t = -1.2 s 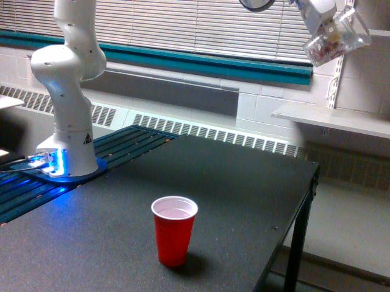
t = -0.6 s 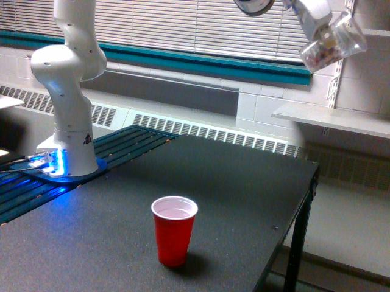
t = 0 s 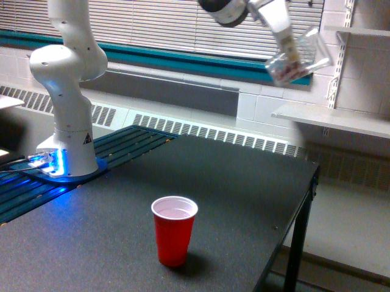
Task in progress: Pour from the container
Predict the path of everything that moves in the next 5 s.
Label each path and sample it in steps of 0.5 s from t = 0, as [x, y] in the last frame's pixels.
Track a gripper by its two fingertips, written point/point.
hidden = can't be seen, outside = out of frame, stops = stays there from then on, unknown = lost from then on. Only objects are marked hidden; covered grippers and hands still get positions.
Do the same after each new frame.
clear plastic cup of candies: [299, 58] [257, 74] [211, 115] [172, 145] [148, 158] [146, 165] [145, 171] [141, 174] [140, 175] [143, 175] [144, 175]
gripper: [299, 65]/[299, 65] [257, 79]/[258, 80] [211, 121]/[212, 121] [172, 150]/[173, 150] [146, 161]/[148, 161] [144, 172]/[146, 171] [144, 174]/[146, 174] [139, 176]/[141, 176] [138, 177]/[140, 176] [140, 177]/[142, 177] [142, 178]/[144, 177]

